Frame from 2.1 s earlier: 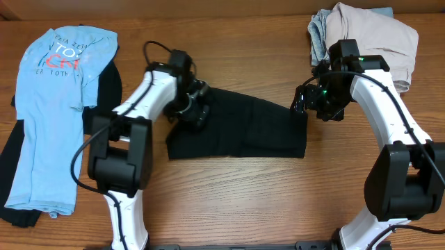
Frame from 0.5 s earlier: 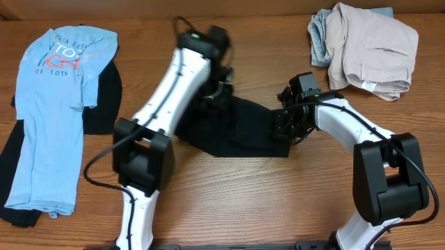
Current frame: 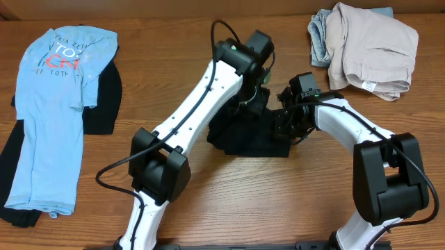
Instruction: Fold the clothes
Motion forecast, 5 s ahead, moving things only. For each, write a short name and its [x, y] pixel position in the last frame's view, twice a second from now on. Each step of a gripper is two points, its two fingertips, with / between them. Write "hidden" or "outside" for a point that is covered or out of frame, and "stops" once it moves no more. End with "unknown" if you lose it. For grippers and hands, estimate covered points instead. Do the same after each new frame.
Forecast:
black garment with white tag: [250, 130] [254, 122] [259, 122] [267, 127] [266, 124] [263, 121] [263, 121] [267, 123] [270, 125] stops
robot's left gripper: [252, 113]/[253, 113] [260, 97]/[261, 97] [262, 96]/[263, 96] [278, 111]/[297, 120] [269, 82]/[302, 96] [195, 32]/[232, 34] [173, 34]/[209, 33] [172, 37]/[208, 37] [172, 38]/[208, 38] stops
robot's right gripper: [273, 133]/[273, 133] [273, 133]/[273, 133] [305, 83]/[305, 83] [366, 83]/[366, 83] [367, 84]/[369, 85] [292, 89]/[306, 94] [245, 100]/[264, 108] [267, 102]/[268, 103] [317, 120]/[331, 128] [306, 118]/[325, 127] [262, 137]/[279, 137]

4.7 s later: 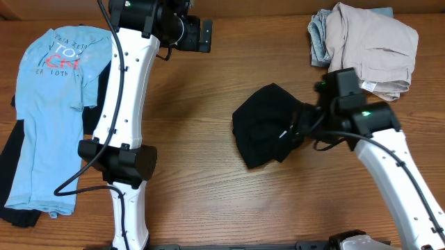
black garment with white tag: [273, 126] [274, 126] [274, 126] [279, 131] [290, 137] [291, 139] [289, 140] [300, 103] [312, 65] [324, 28] [342, 31]
robot's left gripper: [172, 40]/[208, 41] [172, 40]/[208, 41] [172, 41]/[208, 43] [172, 41]/[208, 43] [172, 42]/[208, 44] [171, 43]/[207, 45] [173, 48]/[208, 50] stops
robot's right gripper: [286, 123]/[306, 129] [255, 151]/[271, 149] [265, 155]/[278, 156] [293, 162]/[293, 163] [312, 175]/[312, 175] [321, 154]/[337, 163] [300, 131]/[328, 139] [289, 138]/[298, 140] [288, 107]/[289, 107] [342, 11]/[342, 12] outside

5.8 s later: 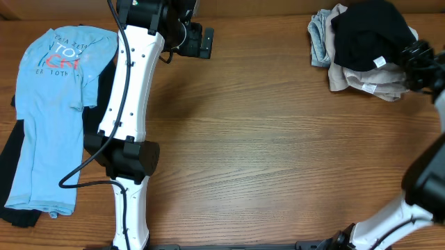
robot's left gripper: [174, 47]/[209, 49] [170, 46]/[206, 49] [170, 46]/[205, 49] [170, 46]/[205, 49] [170, 46]/[205, 49] [170, 46]/[205, 49] [170, 46]/[205, 49] [170, 46]/[205, 49] [169, 46]/[205, 49] [157, 8]/[197, 15] [128, 52]/[173, 66]
robot's right gripper: [402, 42]/[409, 64] [390, 41]/[419, 56] [336, 80]/[373, 80] [328, 87]/[366, 86] [319, 117]/[360, 113] [309, 144]/[345, 138] [305, 147]/[341, 138] stops

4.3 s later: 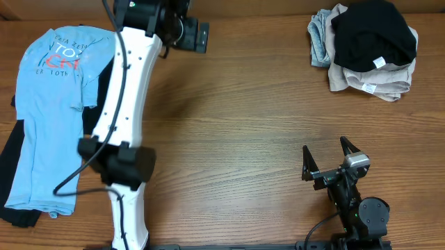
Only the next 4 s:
robot's left gripper: [165, 33]/[202, 37] [137, 21]/[183, 36] [110, 89]/[155, 98] [113, 133]/[154, 139] [118, 144]/[157, 148] stops

